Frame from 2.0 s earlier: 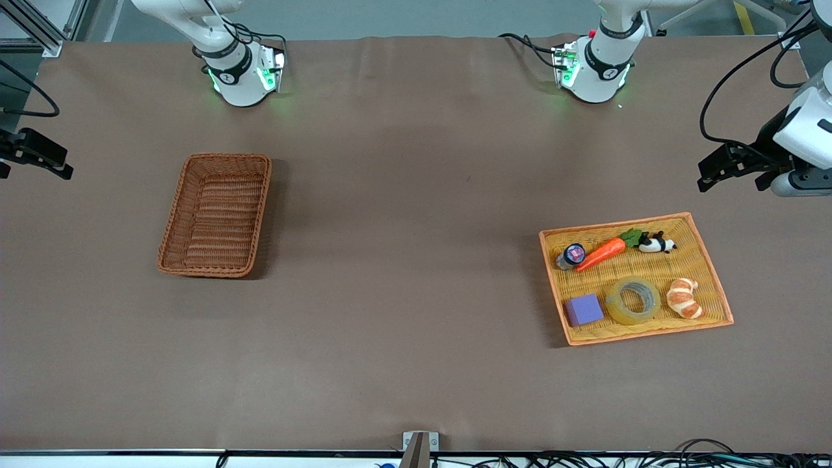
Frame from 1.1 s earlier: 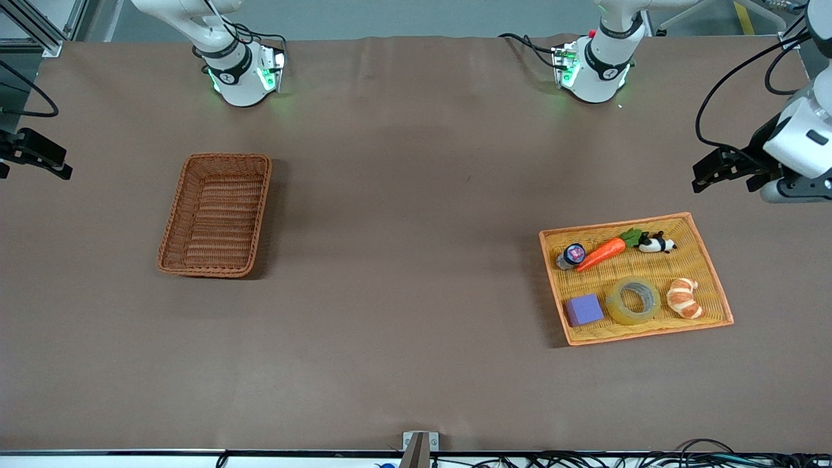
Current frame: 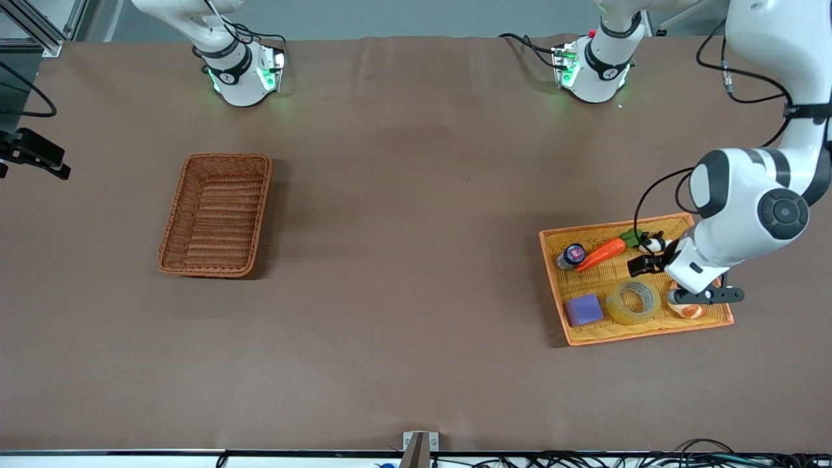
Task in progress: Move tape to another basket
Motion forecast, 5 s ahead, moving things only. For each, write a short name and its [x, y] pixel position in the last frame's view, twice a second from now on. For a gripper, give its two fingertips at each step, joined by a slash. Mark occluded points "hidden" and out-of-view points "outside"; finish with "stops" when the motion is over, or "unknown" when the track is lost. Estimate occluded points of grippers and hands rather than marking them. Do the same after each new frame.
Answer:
yellow tape roll: [633, 300] [633, 300] [633, 300] [636, 303] [655, 308] [599, 279] [469, 242] [394, 237] [364, 241] stops
robot's left gripper: [633, 272]/[672, 271] [634, 295]/[669, 293] [625, 301]/[656, 299] [640, 308]/[648, 307] [669, 316]/[678, 315] [613, 285]/[623, 286] [482, 245]/[491, 246] [399, 236]/[407, 238] [370, 239]/[379, 242] [362, 236]/[392, 248] [406, 251]/[447, 259]
robot's right gripper: [7, 173]/[66, 174] [7, 172]/[66, 174] [7, 172]/[66, 174] [7, 172]/[66, 174] [7, 173]/[66, 174] [9, 173]/[68, 175] [13, 175]/[70, 177] [7, 177]/[65, 178] [7, 177]/[65, 179] [13, 178]/[70, 179] [134, 221]/[180, 221]

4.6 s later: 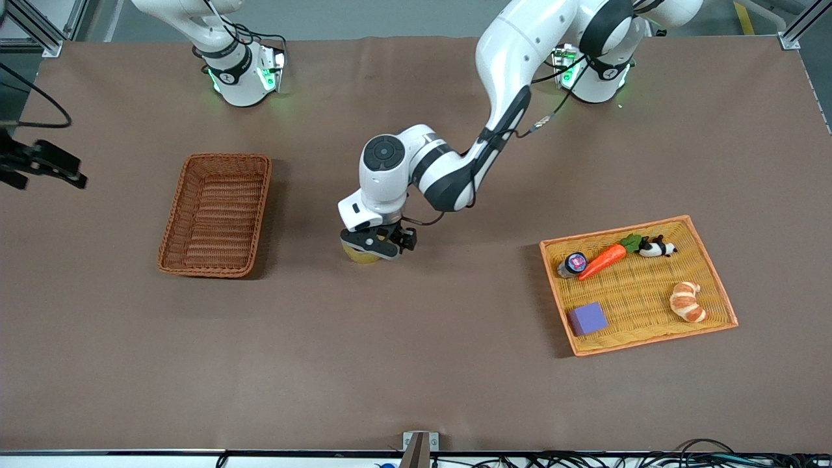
yellow tape roll: [364, 242] [364, 242] [364, 242] [364, 242] [364, 242] [364, 242] [357, 242] [313, 241] [241, 231] [213, 215] [219, 210]
robot's left gripper: [365, 237]/[399, 249] [431, 254]/[475, 259] [570, 268]/[624, 270] [681, 209]/[740, 213] [705, 189]/[758, 189] [695, 196]/[746, 196] [693, 204]/[743, 204] stops
robot's right gripper: [26, 184]/[82, 183] [173, 227]/[216, 227] [290, 224]/[328, 227] [328, 235]/[362, 237] [329, 238]/[363, 239] [332, 241]/[358, 241] [341, 244]/[349, 245] [298, 241]/[306, 242] [188, 232]/[198, 231] [175, 219]/[184, 218] [194, 216]/[202, 214]

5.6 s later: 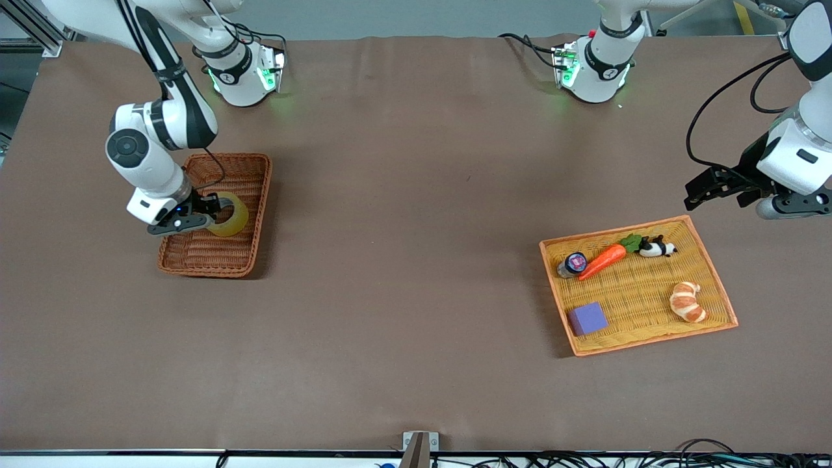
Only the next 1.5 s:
robot's right gripper: [188, 221]/[211, 216] [135, 242]/[178, 236] [65, 222]/[118, 220] [16, 180]/[71, 181]

